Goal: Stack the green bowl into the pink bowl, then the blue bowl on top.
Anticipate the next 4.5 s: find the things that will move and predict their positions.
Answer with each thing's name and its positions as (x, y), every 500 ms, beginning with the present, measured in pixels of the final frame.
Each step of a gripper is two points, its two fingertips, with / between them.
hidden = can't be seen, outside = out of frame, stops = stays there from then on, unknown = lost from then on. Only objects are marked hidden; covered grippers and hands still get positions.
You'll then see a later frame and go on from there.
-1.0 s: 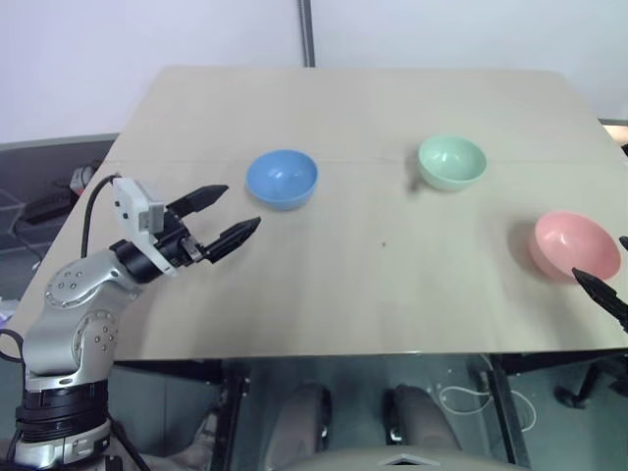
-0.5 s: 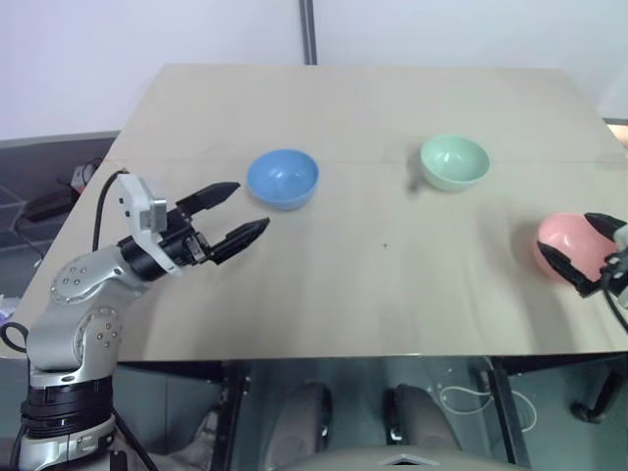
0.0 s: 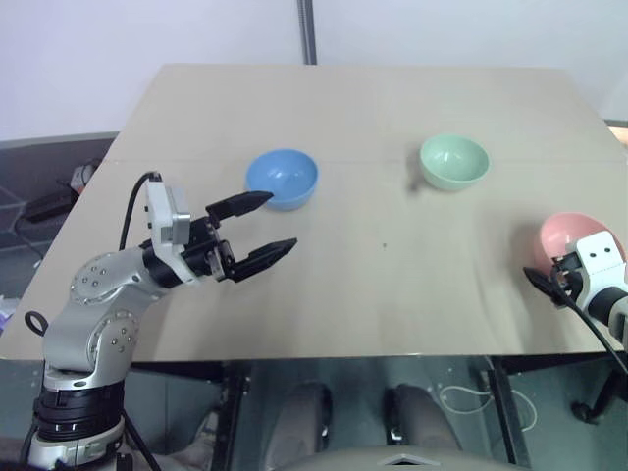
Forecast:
pink bowl: (579, 249) (512, 223) (414, 229) (407, 219) (401, 218) (401, 218) (406, 220) (415, 223) (411, 220) (420, 218)
green bowl: (452, 163) (447, 162) (451, 162) (447, 158) (443, 152) (461, 146) (446, 164) (416, 214) (411, 213) (423, 211)
blue bowl: (282, 179) (276, 181) (279, 179) (275, 179) (270, 179) (270, 179) (274, 177) (282, 176) (279, 176) (344, 125)
left gripper: (274, 194)/(297, 239) (273, 196)/(294, 243) (268, 192)/(293, 235) (265, 197)/(293, 240) (264, 199)/(292, 242) (263, 201)/(292, 244) (258, 185)/(291, 224) (245, 162)/(285, 194) (275, 184)/(292, 203) (349, 154)/(366, 170)
right gripper: (523, 269)/(553, 259) (474, 241)/(500, 240) (377, 275)/(394, 244) (401, 234)/(420, 201) (433, 193)/(450, 161) (437, 180)/(450, 164) (428, 184)/(443, 163) (413, 208)/(432, 172) (420, 211)/(446, 176) (461, 217)/(495, 186)

